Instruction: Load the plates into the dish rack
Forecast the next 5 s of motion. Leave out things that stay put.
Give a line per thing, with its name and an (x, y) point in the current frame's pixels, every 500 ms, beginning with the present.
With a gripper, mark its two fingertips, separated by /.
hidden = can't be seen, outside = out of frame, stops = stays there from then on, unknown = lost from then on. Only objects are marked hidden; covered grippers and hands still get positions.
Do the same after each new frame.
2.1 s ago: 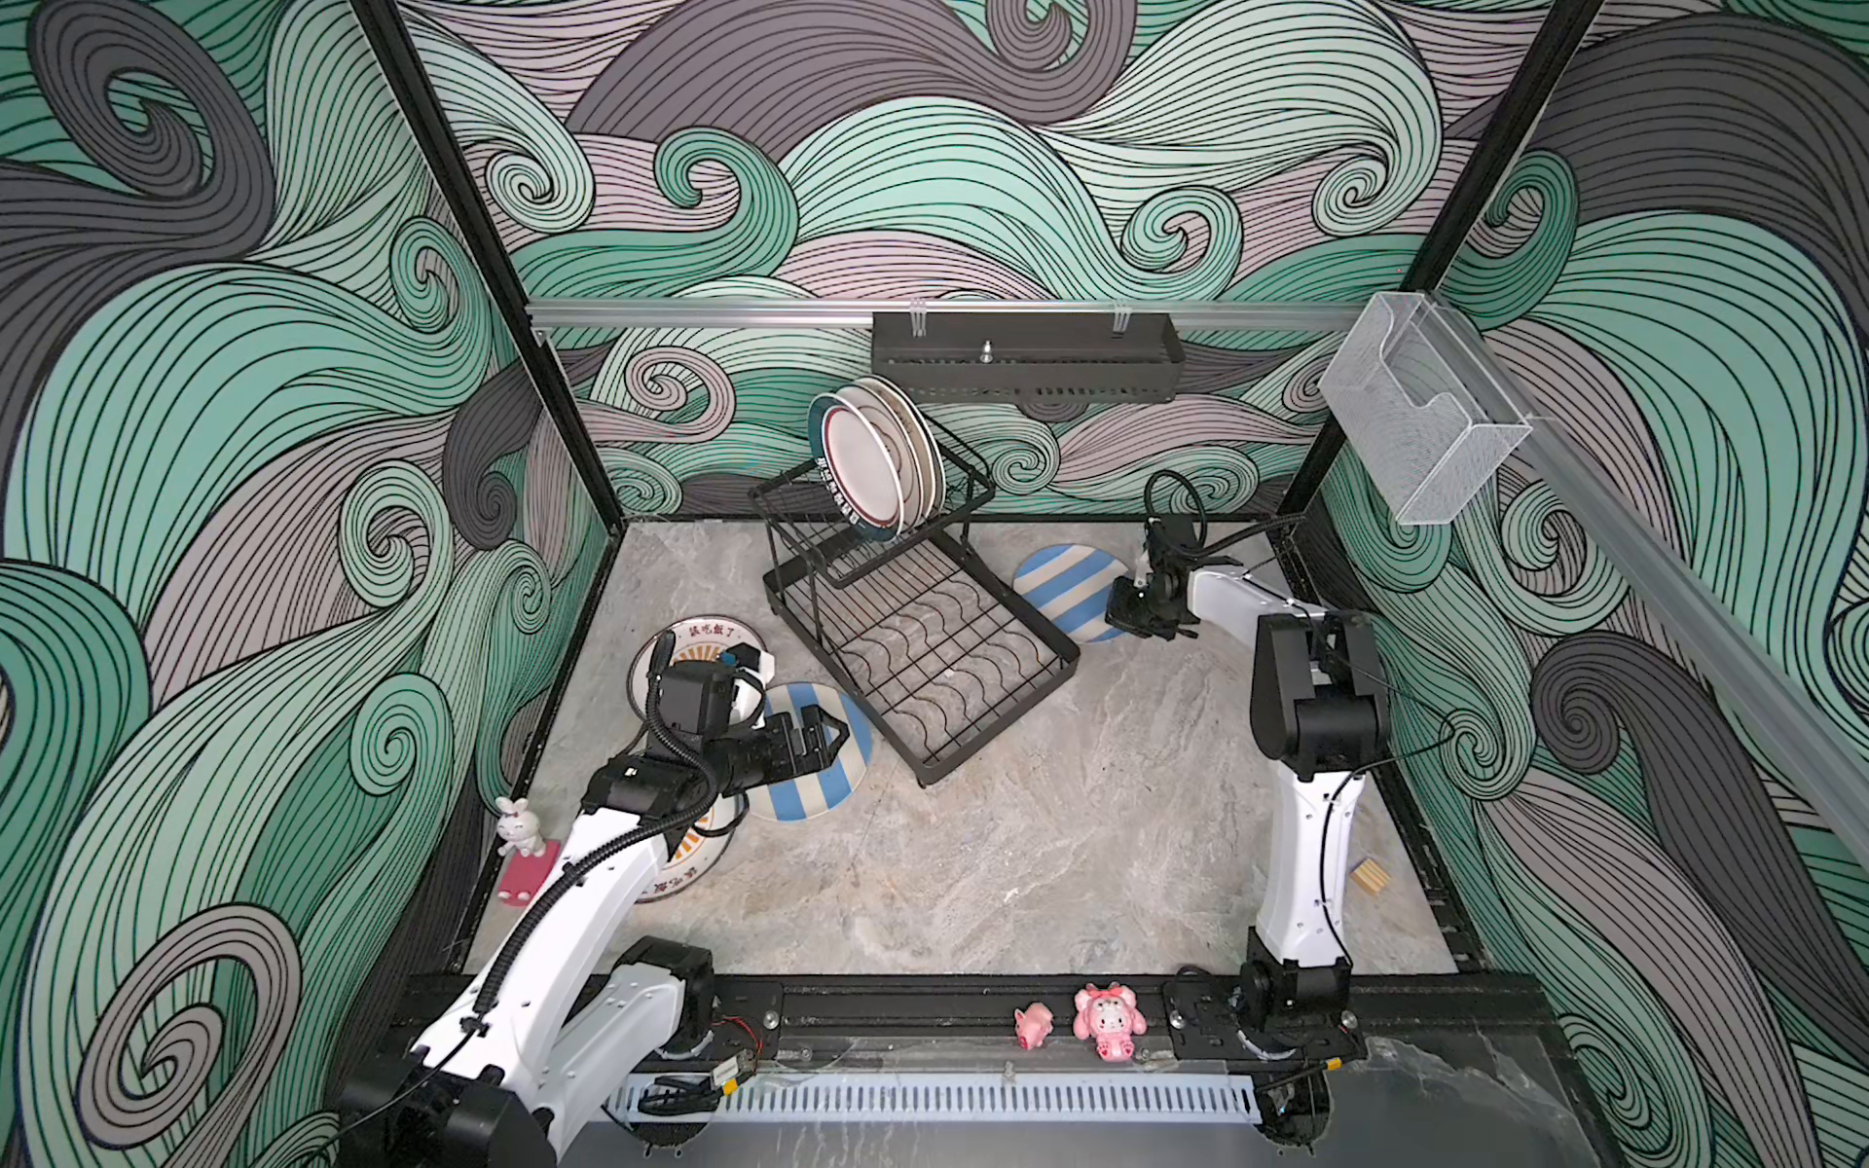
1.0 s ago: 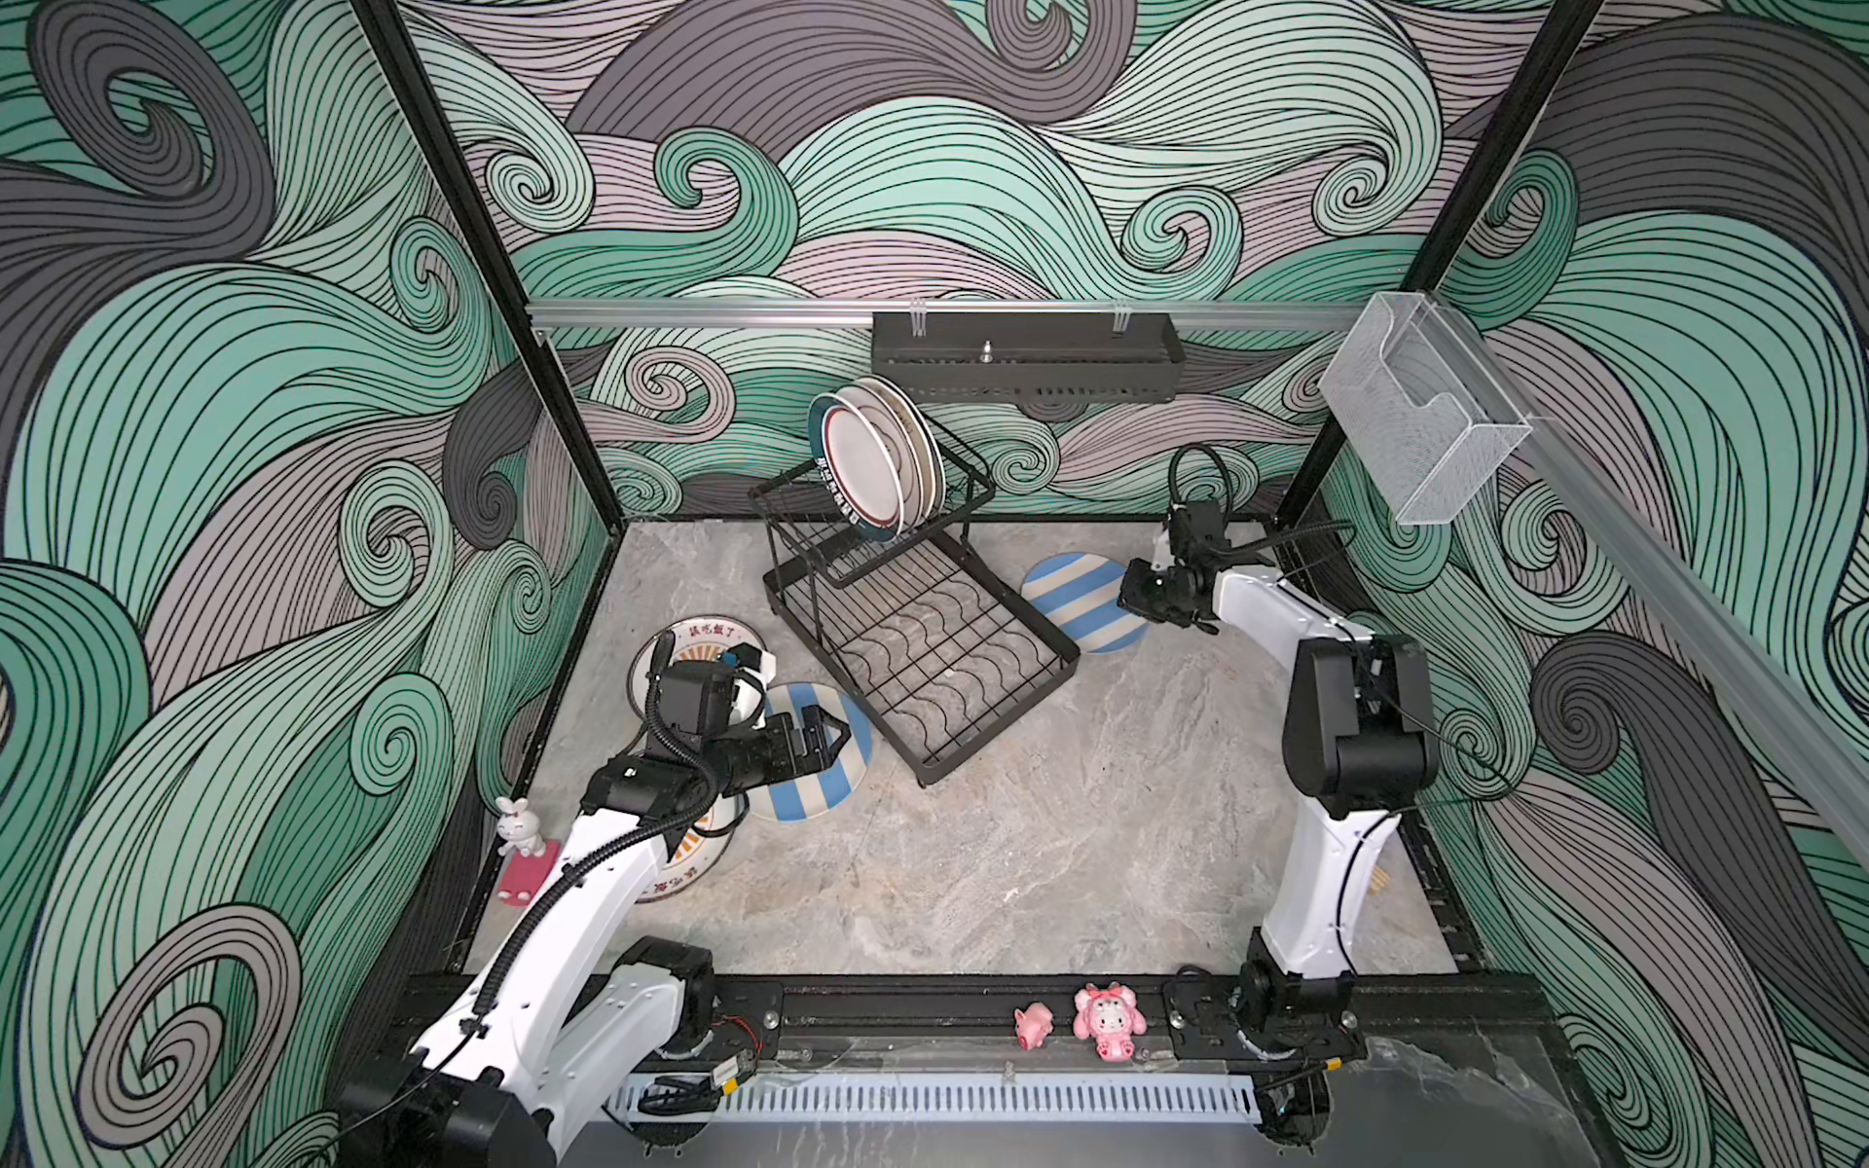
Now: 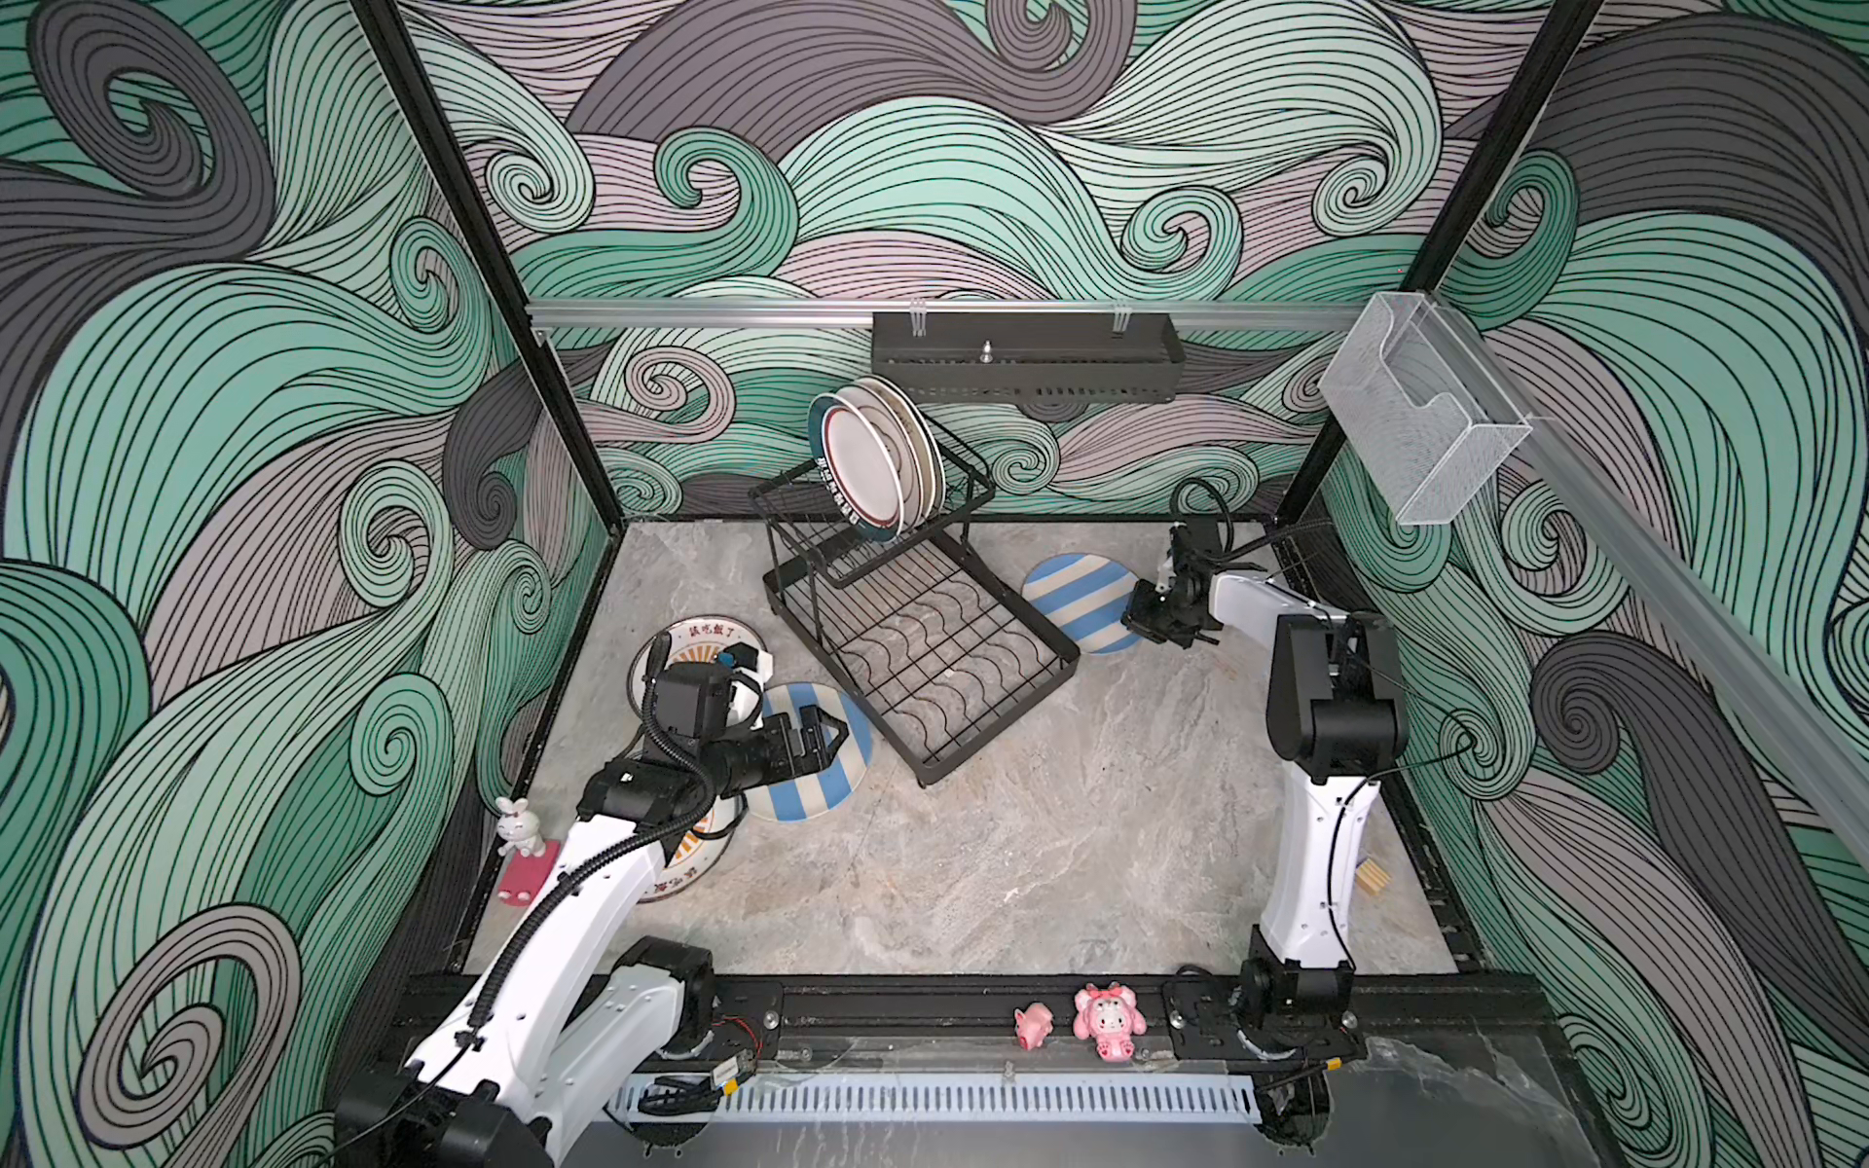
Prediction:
blue and white striped plate: (1086, 602) (1111, 630) (1145, 685) (1145, 751) (1113, 805) (1095, 815) stops
robot's left gripper: (787, 742)/(845, 728) (789, 742)/(847, 729) (797, 745)/(852, 733) (800, 747)/(855, 735) (816, 757)/(870, 747) (856, 770)/(908, 774) (930, 794)/(984, 815) (987, 790)/(1045, 823) (987, 806)/(1042, 841) (1002, 804)/(1055, 841) (1015, 798)/(1067, 836)
robot's right gripper: (1131, 626)/(1132, 627) (1148, 666)/(1149, 666) (1148, 734)/(1149, 735) (1095, 780)/(1097, 781) (1031, 795)/(1032, 795) (1053, 765)/(1075, 772) (1132, 812)/(1167, 828) (1151, 822)/(1188, 843) (1146, 828)/(1180, 850) stops

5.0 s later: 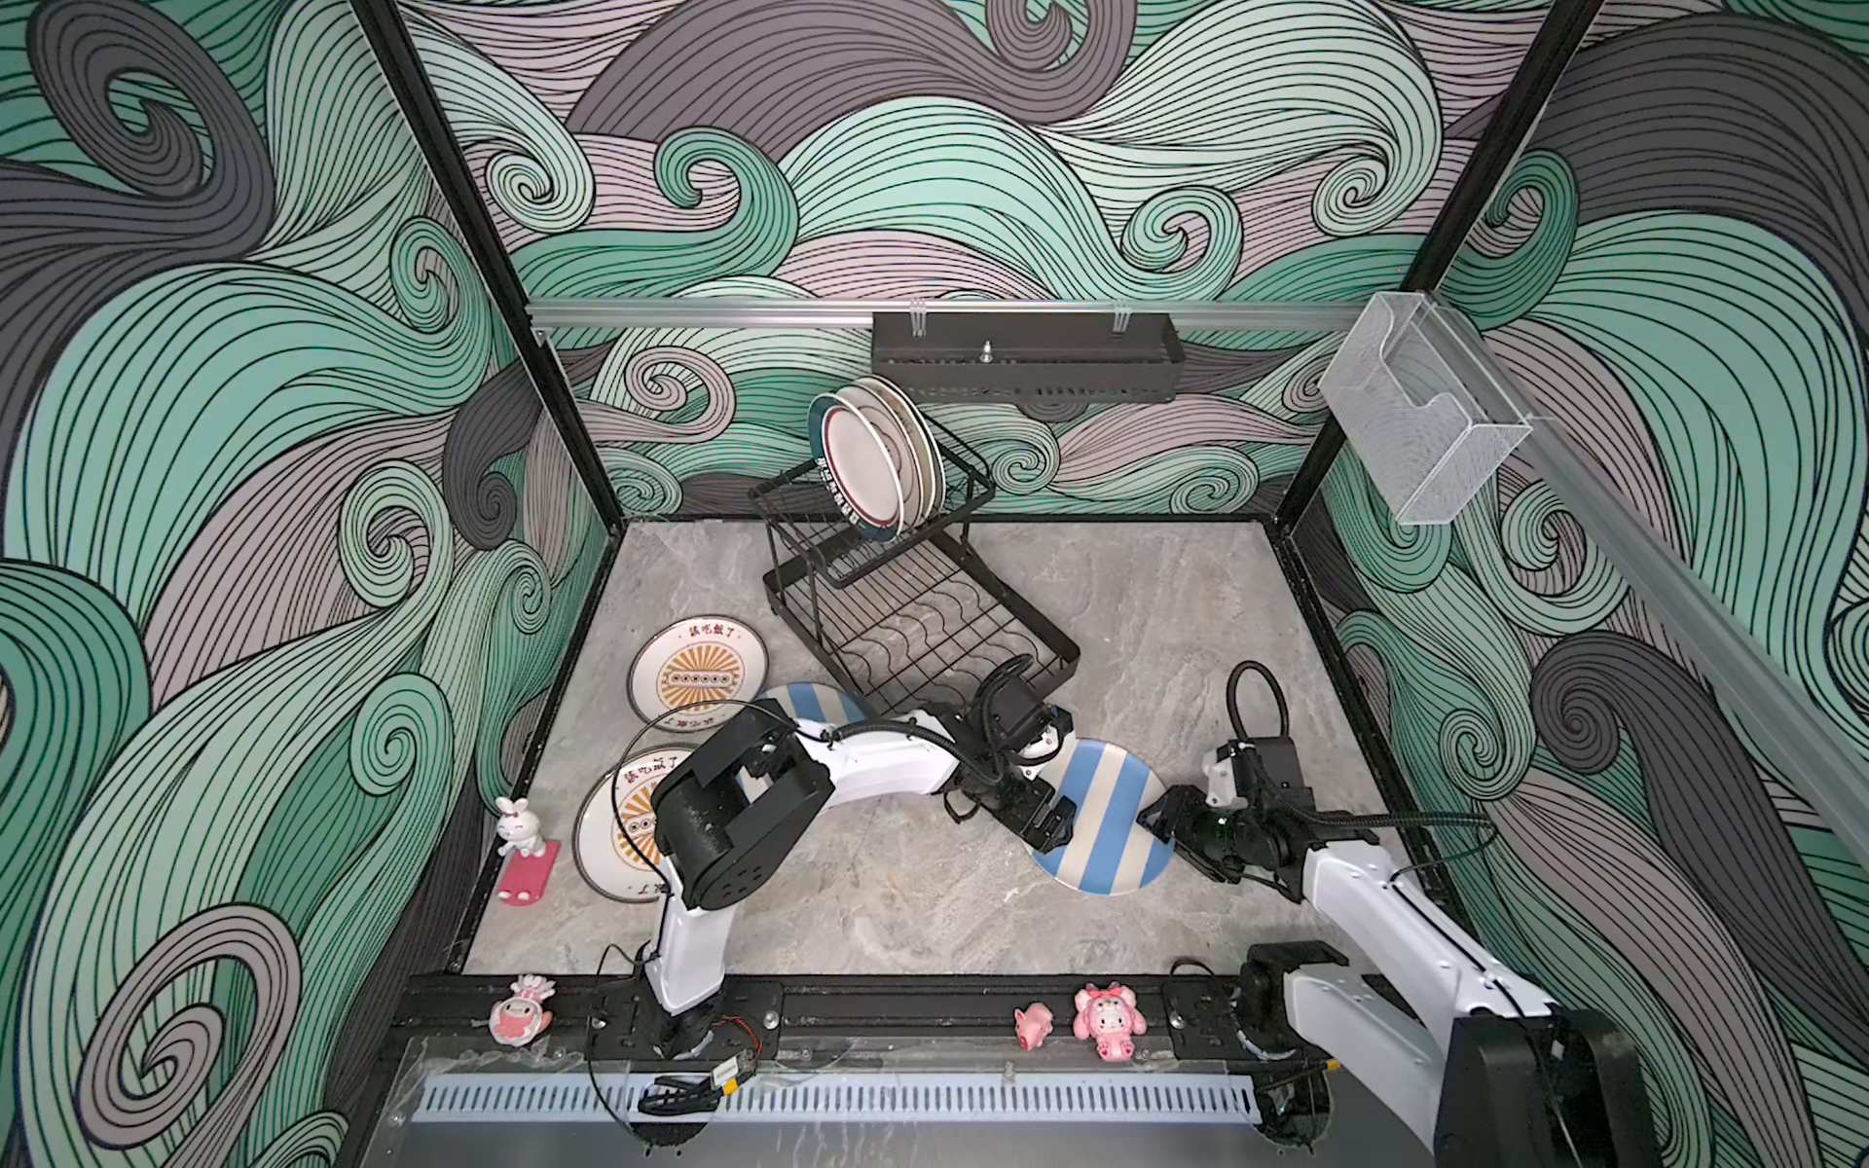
blue and white striped plate: (1101, 815) (1107, 803) (1113, 806) (1120, 796) (1130, 768) (1083, 627) (964, 515) (853, 450) stops
robot's left gripper: (1015, 798)/(1067, 836) (1020, 796)/(1072, 836) (1030, 804)/(1080, 845) (1033, 807)/(1084, 845) (1024, 771)/(1080, 810) (831, 728)/(898, 747) (741, 717)/(808, 708) stops
robot's right gripper: (1139, 820)/(1169, 843) (1149, 806)/(1169, 824) (1141, 814)/(1152, 826) (1148, 808)/(1153, 813) (1169, 776)/(1172, 778) (1150, 633)/(1153, 634) (993, 486)/(997, 485) (891, 449)/(896, 447) stops

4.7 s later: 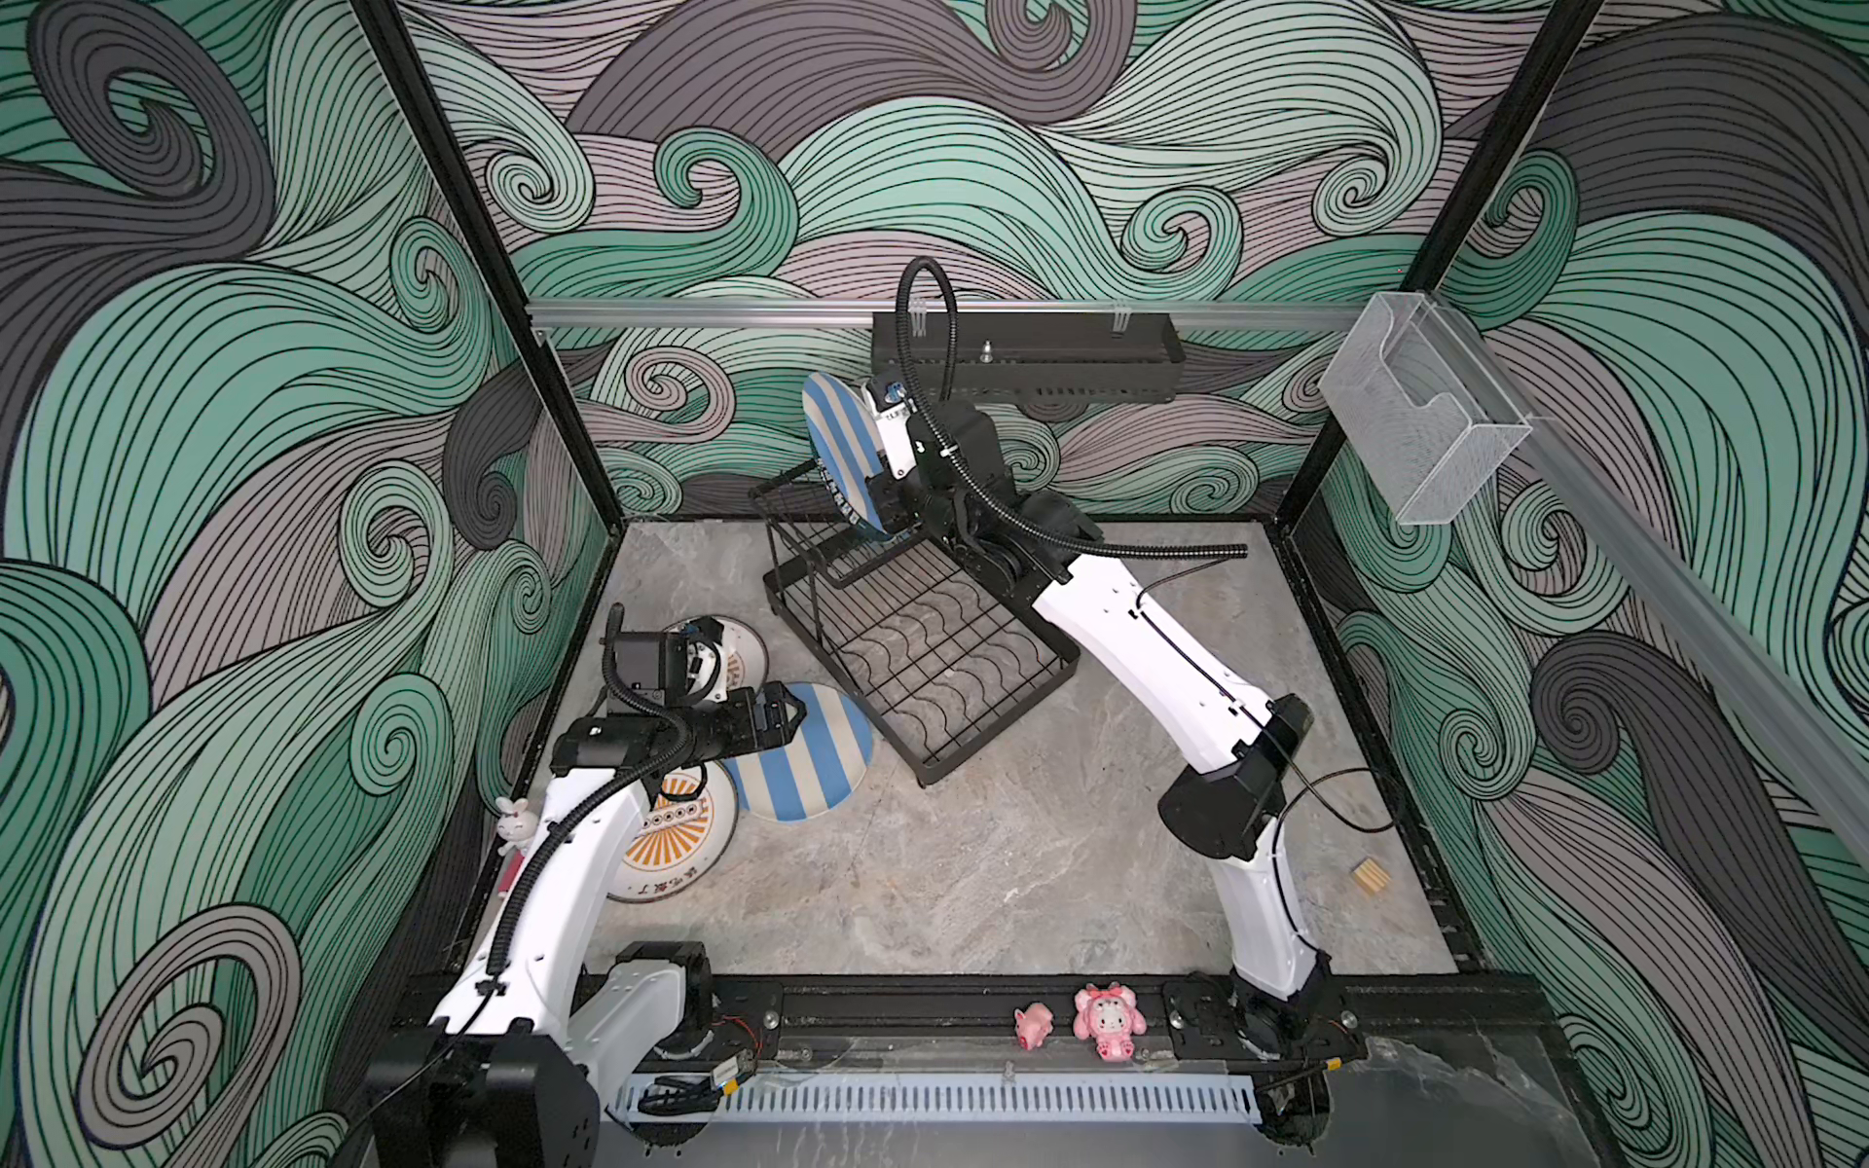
robot's left gripper: (740, 719)/(803, 707) (742, 719)/(805, 708) (742, 719)/(805, 708) (742, 719)/(805, 708) (743, 719)/(806, 708) (743, 720)/(806, 708) (740, 723)/(802, 707) (742, 725)/(803, 707) (745, 731)/(805, 708) (740, 737)/(801, 710) (740, 759)/(800, 729)
robot's right gripper: (886, 453)/(890, 451) (886, 454)/(891, 452) (883, 460)/(887, 458) (875, 464)/(879, 463) (867, 478)/(871, 476) (859, 478)/(875, 470) (847, 486)/(883, 468) (850, 475)/(890, 457) (874, 497)/(919, 476) (1012, 674)/(1068, 657) (1030, 698)/(1085, 709)

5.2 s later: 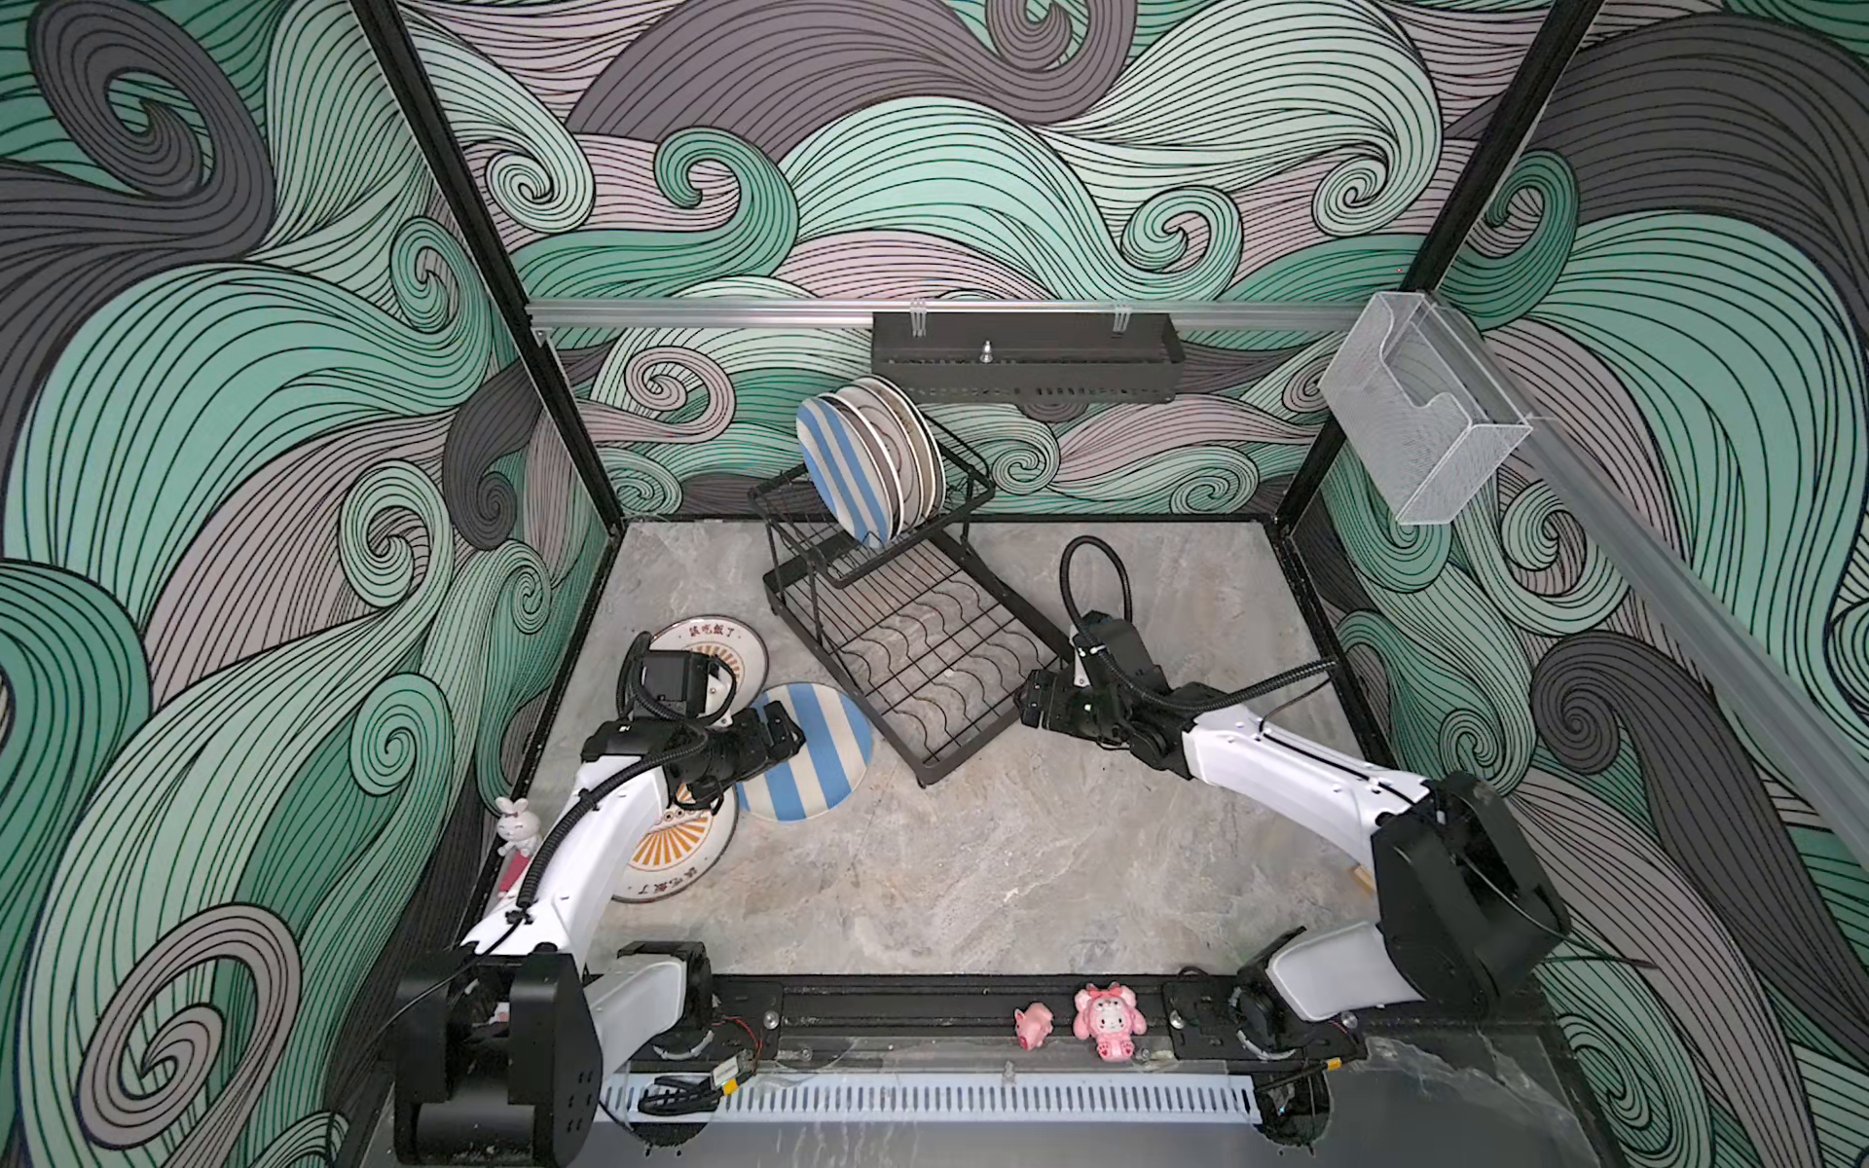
white plate with orange sunburst: (654, 823) (654, 823) (654, 823) (654, 823) (663, 844) (697, 862) (730, 880) (749, 891) stops
robot's left gripper: (742, 765)/(801, 733) (725, 770)/(786, 737) (733, 780)/(798, 750) (713, 829)/(780, 793) (742, 841)/(805, 805) (796, 835)/(858, 809) (754, 772)/(822, 747) (666, 809)/(727, 760) (675, 813)/(731, 762) stops
robot's right gripper: (1016, 698)/(1071, 710) (987, 703)/(1044, 704) (1004, 736)/(1055, 731) (985, 786)/(1031, 773) (986, 791)/(1032, 777) (991, 816)/(1034, 801) (886, 889)/(926, 864) (812, 885)/(851, 864) (806, 877)/(843, 859) (803, 872)/(827, 860) (812, 856)/(817, 855)

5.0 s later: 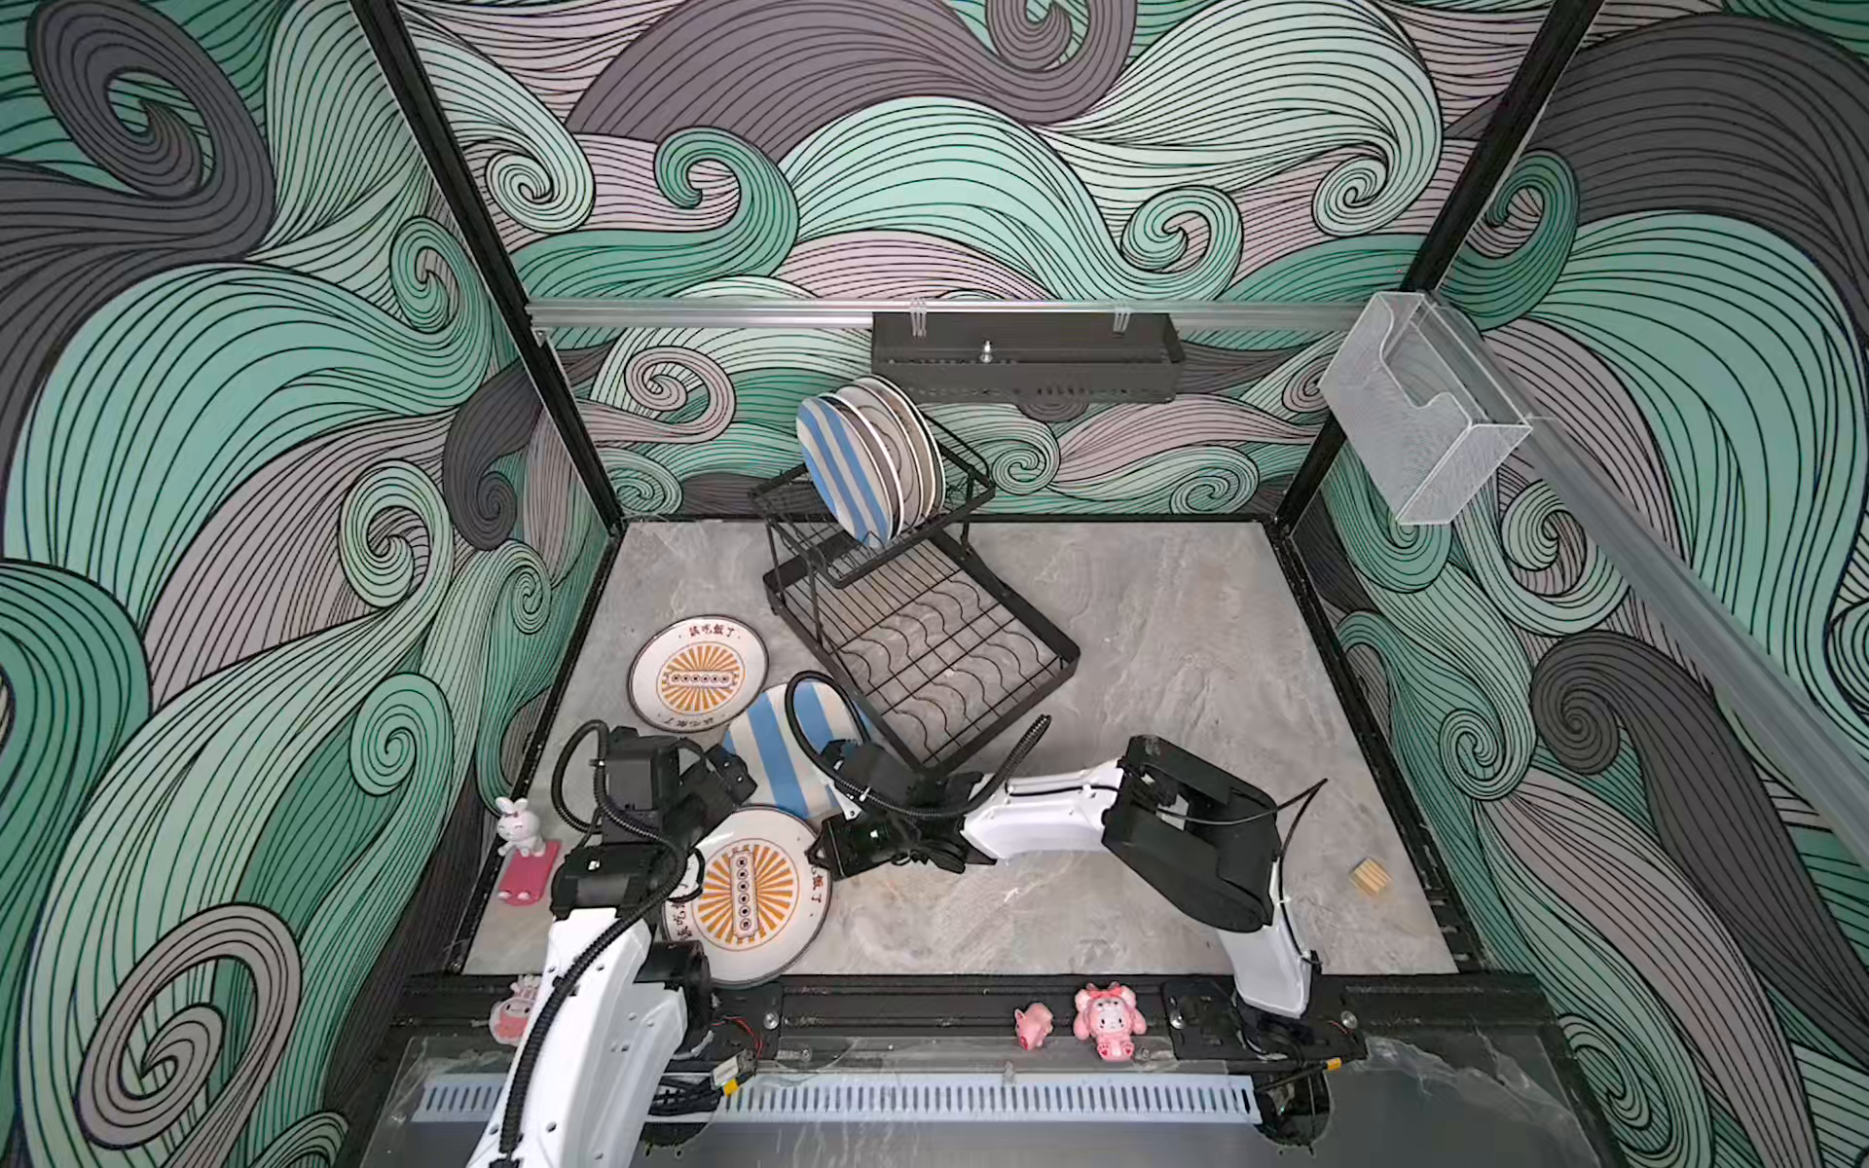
white plate with orange sunburst: (748, 894) (765, 882) (823, 770) (885, 611) (881, 495) (818, 465) (820, 452) (830, 459) (832, 473) stops
robot's left gripper: (683, 809)/(738, 759) (681, 776)/(740, 730) (696, 687)/(763, 660) (737, 645)/(796, 628) (751, 666)/(807, 651) (759, 665)/(814, 651) stops
robot's right gripper: (813, 858)/(819, 856) (827, 839)/(830, 838) (903, 743)/(906, 742) (988, 594)/(992, 593) (931, 475)/(935, 472) (871, 454)/(875, 452) (868, 452)/(871, 450) (881, 455)/(885, 453) (875, 470)/(879, 468) stops

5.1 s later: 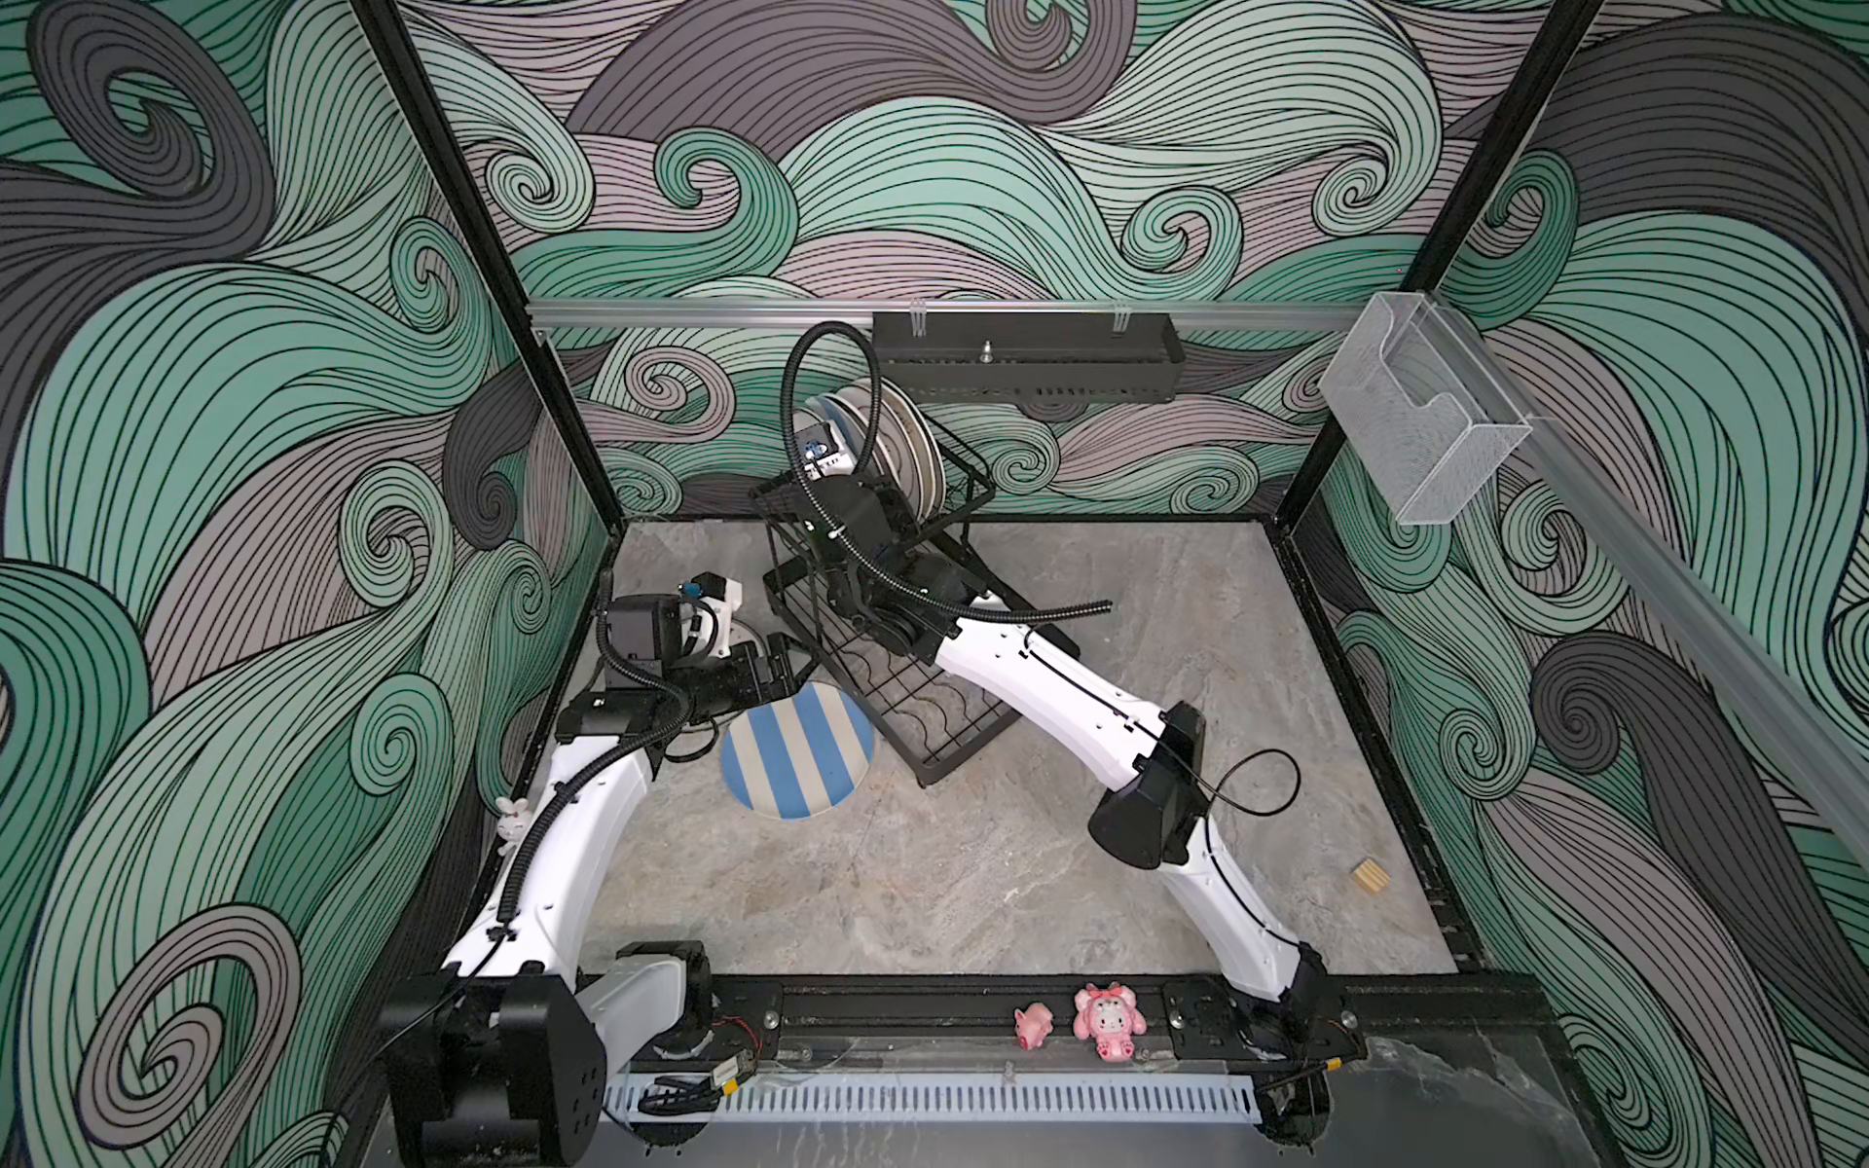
blue and white striped plate: (797, 750) (797, 750) (797, 750) (797, 750) (797, 750) (797, 750) (797, 750) (799, 750) (800, 770) (800, 796) (800, 822)
robot's left gripper: (767, 668)/(820, 656) (766, 669)/(820, 657) (765, 669)/(819, 656) (760, 669)/(815, 656) (753, 676)/(810, 662) (791, 725)/(851, 710) (808, 750)/(865, 732) (810, 781)/(868, 764) (814, 794)/(874, 782) (823, 816)/(885, 807) (863, 844)/(925, 844)
robot's right gripper: (866, 475)/(869, 473) (857, 482)/(873, 476) (846, 496)/(877, 483) (854, 479)/(902, 458) (1000, 604)/(1059, 576) (1094, 716)/(1152, 700) (1084, 748)/(1148, 732) (1076, 753)/(1141, 738) (1068, 757)/(1132, 743) (1051, 764)/(1115, 750) (1043, 766)/(1102, 753)

